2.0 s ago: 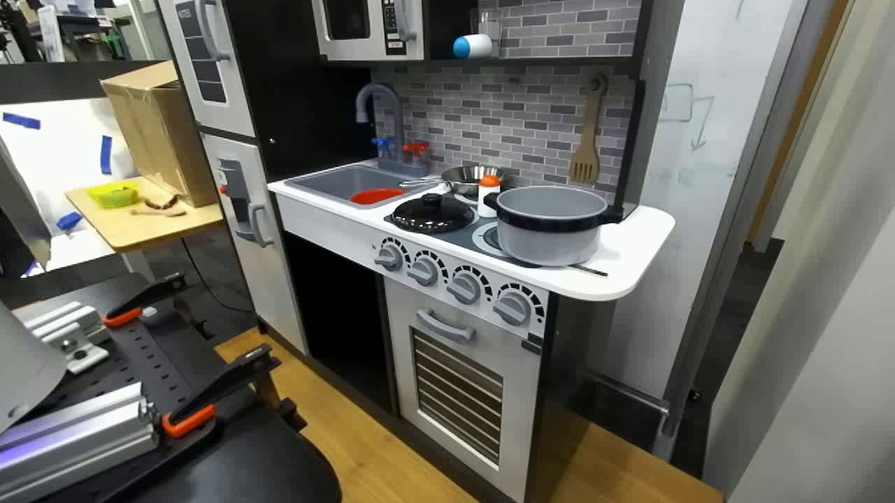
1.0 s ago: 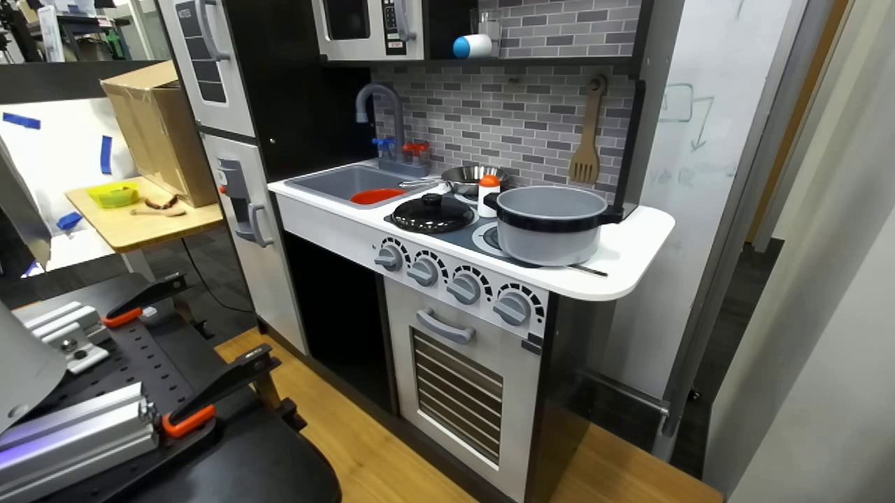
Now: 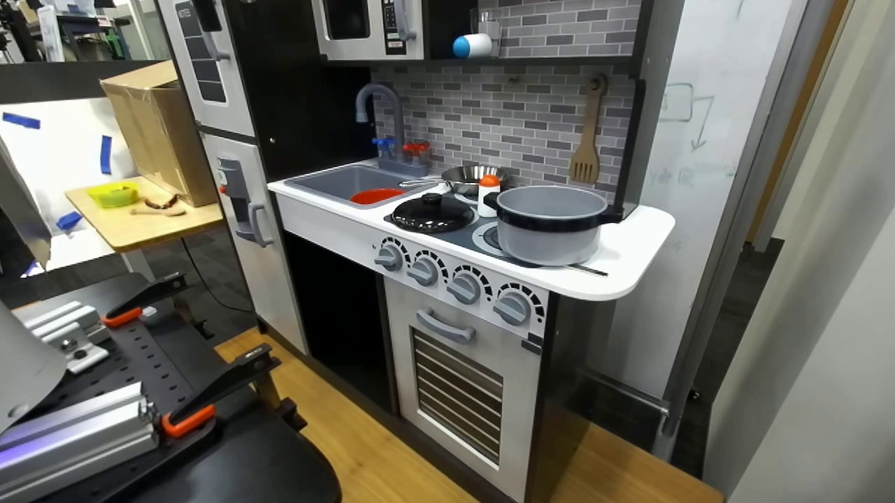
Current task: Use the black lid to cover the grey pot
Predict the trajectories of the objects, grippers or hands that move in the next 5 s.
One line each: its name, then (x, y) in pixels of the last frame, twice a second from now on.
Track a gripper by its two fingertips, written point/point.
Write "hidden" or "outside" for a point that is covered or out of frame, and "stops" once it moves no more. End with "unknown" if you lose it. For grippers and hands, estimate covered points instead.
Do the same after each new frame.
black robot gripper: (211, 29)/(245, 20) (219, 36)/(255, 29) (231, 36)/(267, 32) (271, 58)/(304, 54) (311, 79)/(342, 76) (329, 96)/(357, 96) (328, 110)/(354, 114) (340, 123)/(367, 128) (345, 128)/(372, 134) (362, 141)/(388, 150) (378, 155)/(403, 166)

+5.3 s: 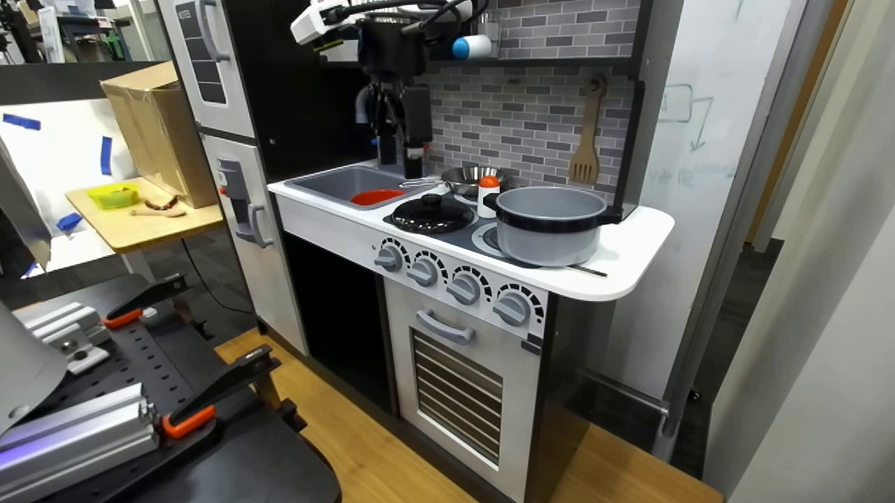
black robot gripper: (389, 163)/(414, 176) (385, 164)/(409, 180) (385, 170)/(408, 189) (399, 177)/(422, 197) (411, 183)/(436, 202) (414, 186)/(441, 204) (414, 194)/(441, 212) (422, 194)/(448, 211) (428, 197)/(446, 210) (436, 200)/(446, 208) (436, 200)/(446, 208)

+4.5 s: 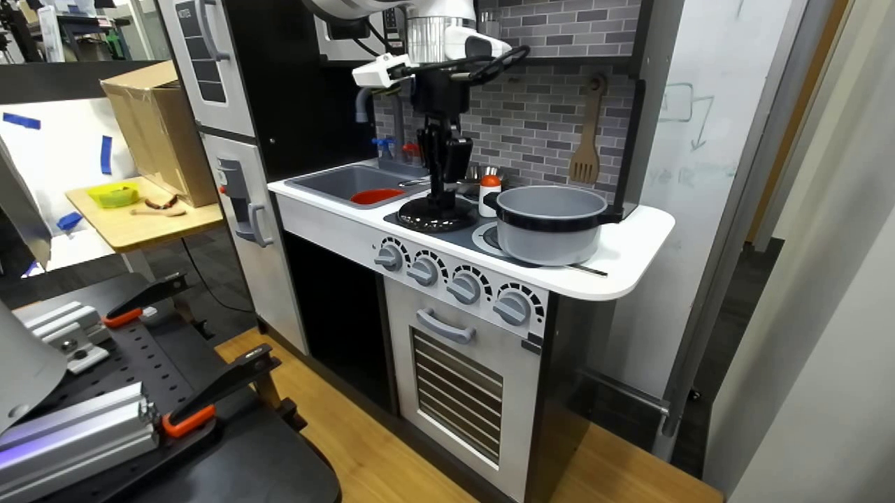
black lid: (438, 212) (437, 212) (434, 211) (441, 197) (449, 185) (464, 183) (488, 177) (513, 170) (523, 168) (561, 175) (571, 175)
black robot gripper: (436, 200)/(446, 208) (436, 200)/(446, 208) (432, 198)/(442, 207) (440, 184)/(449, 191) (448, 171)/(458, 177) (462, 168)/(471, 174) (486, 162)/(495, 168) (511, 154)/(520, 160) (520, 151)/(530, 157) (558, 157)/(568, 162) (568, 158)/(577, 163)

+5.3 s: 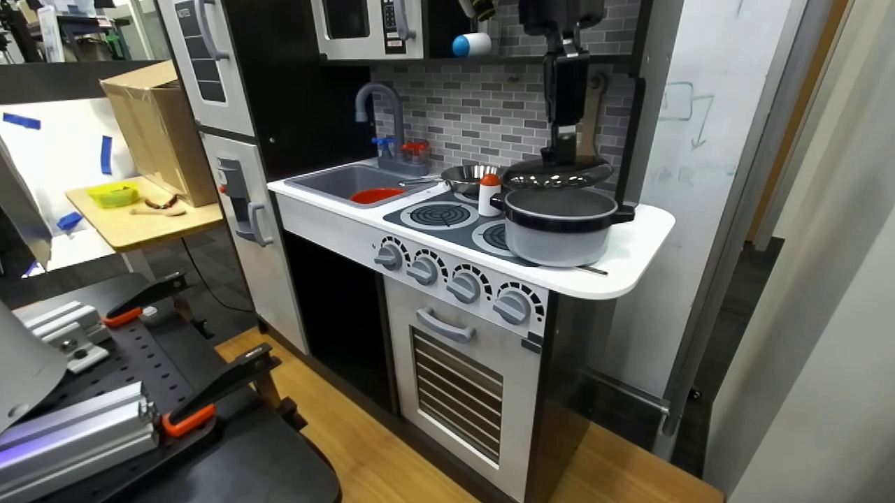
black lid: (557, 170) (550, 178) (542, 185) (543, 190) (549, 185) (555, 190) stops
black robot gripper: (555, 154)/(564, 159) (549, 162)/(557, 168) (542, 168)/(551, 175) (543, 172)/(550, 179) (549, 167)/(558, 174) (556, 172)/(565, 179) (564, 177)/(573, 184) (555, 166)/(568, 174) (547, 156)/(563, 163) (526, 146)/(545, 154) (455, 140)/(470, 151)

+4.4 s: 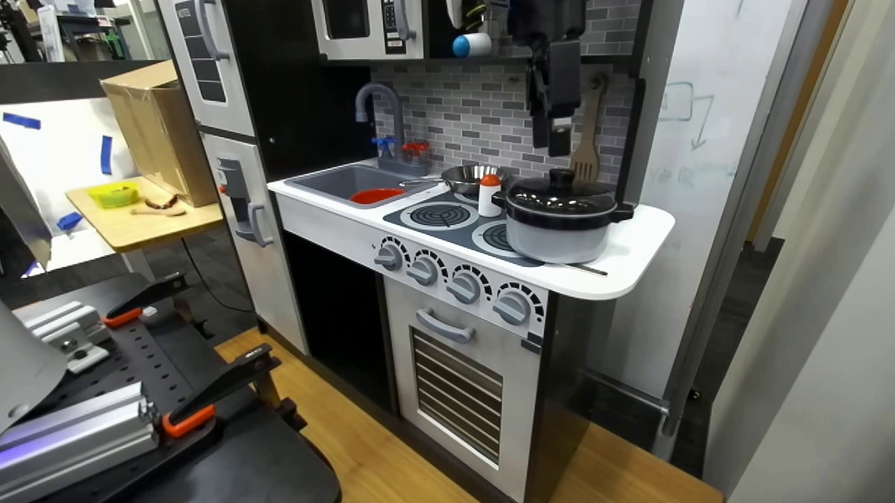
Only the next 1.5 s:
black robot gripper: (540, 147)/(559, 155) (469, 141)/(485, 151) (399, 136)/(411, 147) (333, 131)/(341, 144)

